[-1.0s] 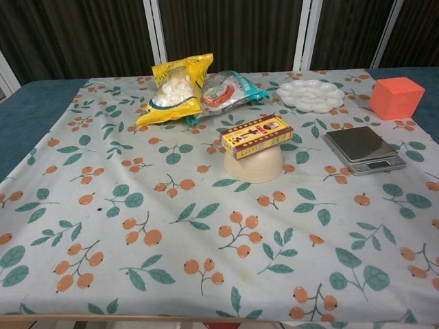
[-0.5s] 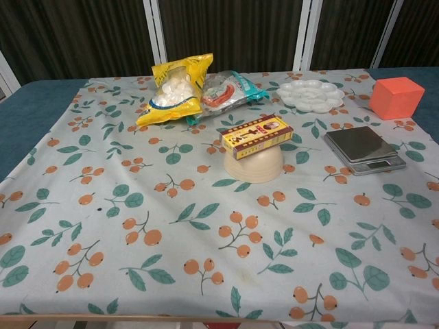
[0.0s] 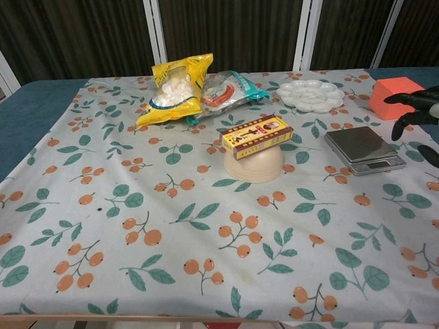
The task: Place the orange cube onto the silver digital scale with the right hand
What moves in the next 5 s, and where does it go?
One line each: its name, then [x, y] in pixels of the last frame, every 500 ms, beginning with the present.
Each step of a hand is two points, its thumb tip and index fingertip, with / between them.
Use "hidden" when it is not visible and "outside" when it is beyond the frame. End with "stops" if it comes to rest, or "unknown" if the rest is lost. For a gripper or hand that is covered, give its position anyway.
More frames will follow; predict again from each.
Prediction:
right robot hand: [420, 147]/[394, 138] [385, 162]/[368, 154] [381, 168]/[365, 161] [375, 173]/[359, 167] [374, 173]/[359, 168] [385, 164]/[365, 142] [403, 149]/[373, 103] outside [407, 112]/[396, 64] [389, 120]/[380, 78] [397, 107]/[393, 78]

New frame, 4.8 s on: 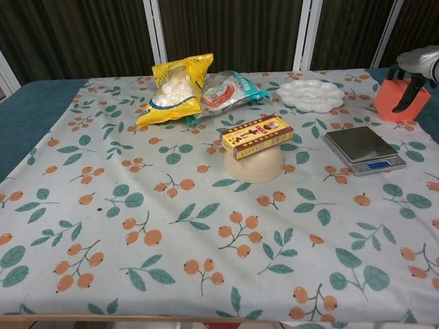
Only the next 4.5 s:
orange cube: [402, 100] [408, 98] [404, 79] [374, 87] [389, 103] [398, 117] [377, 125] [362, 127] stops
right robot hand: [394, 111]/[390, 79] [400, 102]/[399, 76] [398, 83]/[399, 56] [375, 94]/[368, 65] [394, 111]/[378, 81] [403, 123]/[383, 94] [384, 129]/[360, 96] [391, 121]/[356, 68] [407, 111]/[374, 48] outside

